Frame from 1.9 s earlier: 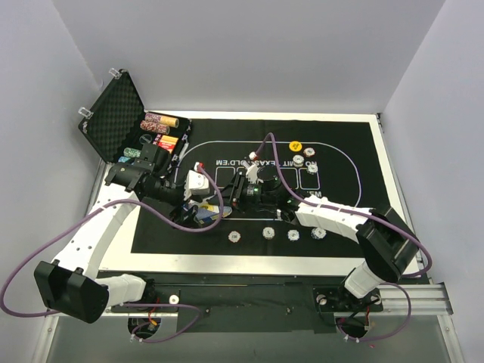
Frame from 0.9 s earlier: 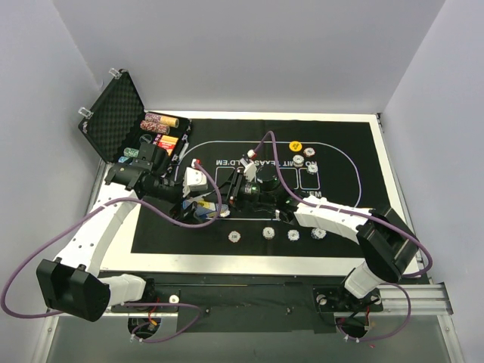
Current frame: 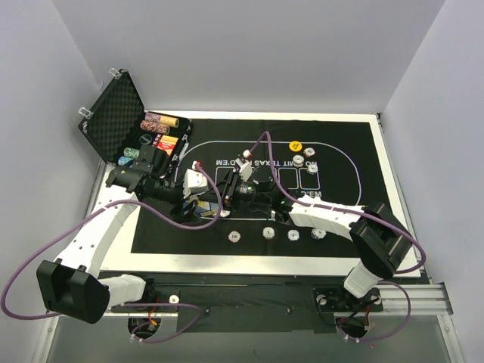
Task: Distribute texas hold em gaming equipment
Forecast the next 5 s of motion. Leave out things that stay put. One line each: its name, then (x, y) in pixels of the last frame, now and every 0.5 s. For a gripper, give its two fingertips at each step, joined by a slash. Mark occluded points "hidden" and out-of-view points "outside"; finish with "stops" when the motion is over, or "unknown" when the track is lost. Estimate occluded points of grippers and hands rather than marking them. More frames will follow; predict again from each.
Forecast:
blue and yellow card box: (203, 209) (202, 210) (202, 213) (203, 216) (204, 219) stops
left gripper: (200, 200)/(197, 219) (199, 201)/(197, 221) (198, 204)/(196, 224) (199, 207)/(195, 229) (200, 209)/(195, 231) stops
right gripper: (201, 194)/(201, 200) (203, 195)/(203, 201) (212, 195)/(212, 205) (219, 200)/(218, 211) (216, 205)/(215, 214) (218, 207)/(217, 215) (223, 210)/(222, 216) (224, 210)/(224, 217) (221, 209)/(221, 217) (222, 210)/(222, 215) (228, 210)/(229, 214)

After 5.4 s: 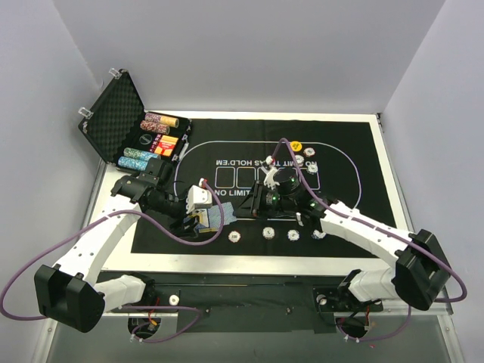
blue-backed playing card: (221, 215) (223, 214) (222, 214) (223, 213) (225, 208) (228, 203) (226, 178) (207, 170) (192, 184) stops
right gripper: (234, 209)/(234, 213) (243, 202)/(243, 208) (235, 205)/(235, 213) (229, 212)/(229, 214) (233, 207)/(233, 209) (235, 201)/(235, 203) (233, 176)/(233, 178) (213, 167)/(214, 169) (198, 176)/(204, 183) (215, 177)/(223, 187) (230, 181)/(239, 194)

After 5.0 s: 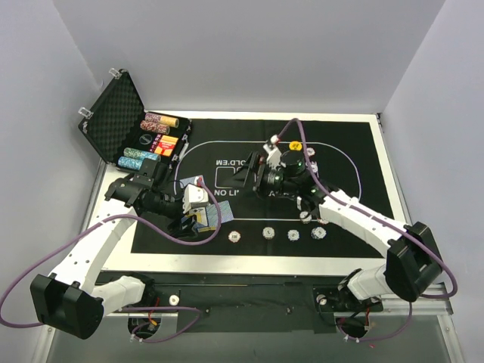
blue-backed playing card: (219, 213) (219, 213) (219, 212) (230, 205) (256, 167) (275, 140) (278, 145) stops
right gripper: (231, 178)/(240, 191) (223, 203)/(227, 212) (222, 212)/(223, 214) (234, 204)/(234, 206) (261, 166)/(262, 168) (278, 137)/(279, 139) (284, 140)/(289, 146) (271, 142)/(283, 155) (243, 165)/(252, 178) (217, 198)/(221, 211) (218, 207)/(219, 212)

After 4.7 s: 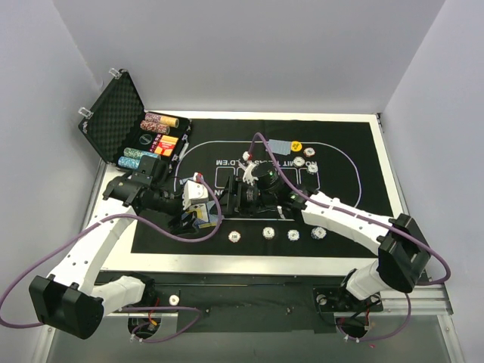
blue-backed playing card: (210, 213) (216, 212) (225, 209) (243, 200) (271, 203) (283, 208) (281, 207) (279, 205) (279, 205) (279, 205) hidden
right gripper: (214, 203)/(217, 213) (219, 209)/(220, 211) (229, 206)/(230, 208) (249, 197)/(249, 199) (276, 199)/(277, 201) (279, 200)/(282, 205) (264, 193)/(269, 201) (249, 185)/(257, 198) (228, 191)/(235, 204) (215, 198)/(219, 211) (215, 205)/(217, 213)

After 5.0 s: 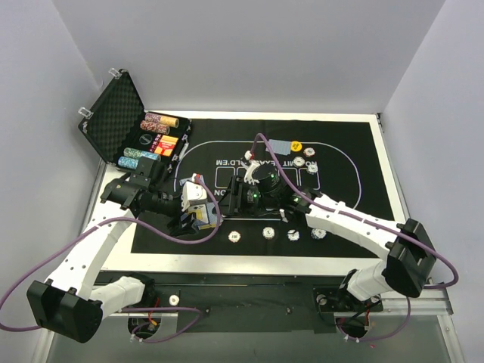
right gripper: (216, 206)/(217, 213) (211, 205)/(213, 213) (224, 200)/(227, 210) (234, 196)/(238, 208) (229, 198)/(233, 210) (225, 201)/(227, 212) (220, 204)/(222, 214) (219, 205)/(221, 213) (226, 203)/(228, 211) (224, 206)/(226, 213) (222, 209)/(223, 214)

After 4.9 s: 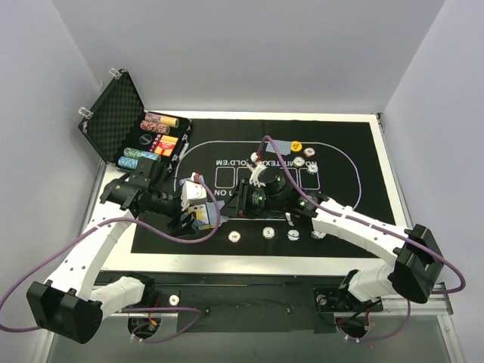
right gripper: (222, 209)/(223, 214) (223, 208)/(224, 213) (225, 207)/(226, 212) (233, 205)/(234, 210) (228, 206)/(230, 213) (222, 207)/(225, 216) (223, 210)/(225, 217) (224, 214)/(225, 218) (222, 214)/(224, 218) (220, 211)/(221, 217) (217, 208)/(219, 216)

